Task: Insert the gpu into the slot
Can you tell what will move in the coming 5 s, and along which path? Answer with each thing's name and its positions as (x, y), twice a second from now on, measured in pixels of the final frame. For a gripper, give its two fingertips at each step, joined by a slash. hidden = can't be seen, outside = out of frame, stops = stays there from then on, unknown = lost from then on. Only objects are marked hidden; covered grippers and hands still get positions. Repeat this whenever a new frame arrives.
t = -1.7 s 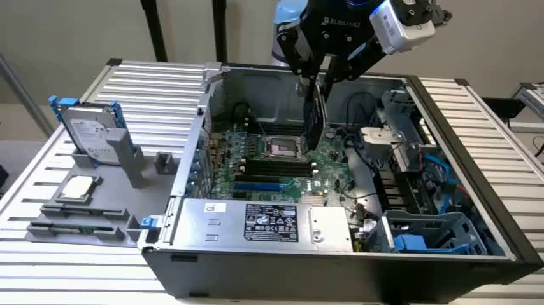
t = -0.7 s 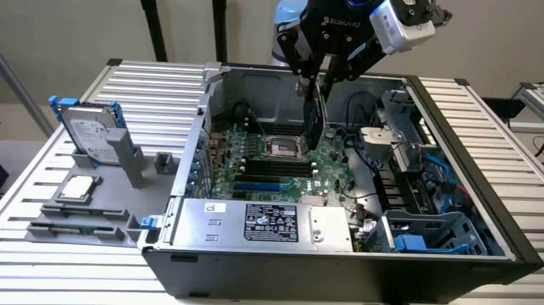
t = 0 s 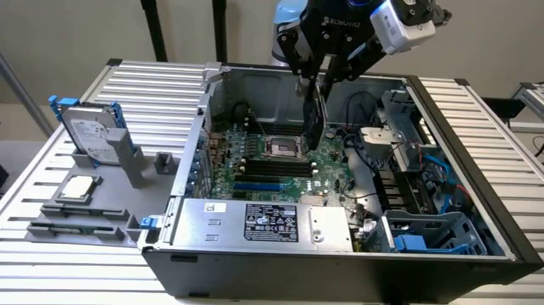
gripper: (319, 98)/(308, 97) (318, 98)/(307, 98) (317, 99)/(306, 99) (316, 99)/(306, 100) (316, 99)/(305, 101) (315, 100)/(305, 102) (314, 100)/(305, 103) (313, 101)/(305, 104) (312, 102)/(305, 106) stops

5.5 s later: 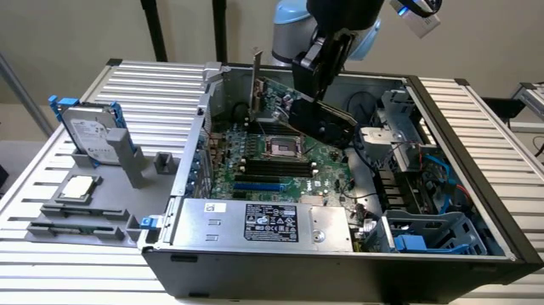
graphics card: (302, 114) (301, 114) (300, 113) (299, 113) (298, 113) (297, 113) (295, 114) (290, 117) (284, 122) (279, 127) (275, 132)
gripper: (310, 105)/(305, 110) (310, 106)/(306, 111) (309, 105)/(306, 112) (308, 104)/(306, 111) (307, 103)/(306, 110) (306, 102)/(305, 110) (303, 104)/(303, 112) (297, 108)/(297, 115) (290, 112)/(290, 120) (284, 118)/(284, 125) (281, 124)/(281, 132)

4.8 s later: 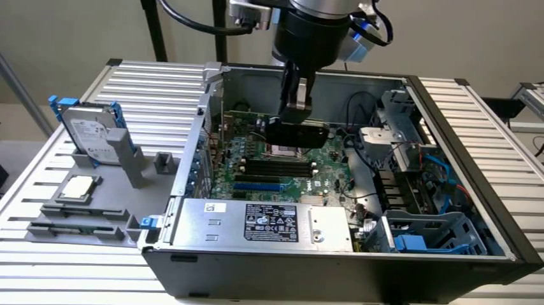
graphics card: (276, 130) (273, 135) (270, 140) (267, 145) (265, 148) (263, 152) (262, 157) (260, 160) stops
gripper: (282, 121)/(282, 129) (280, 127)/(280, 135) (277, 132)/(277, 140) (274, 137)/(274, 145) (272, 141)/(272, 149) (270, 144)/(270, 152) (269, 148)/(269, 156) (267, 152)/(267, 160) stops

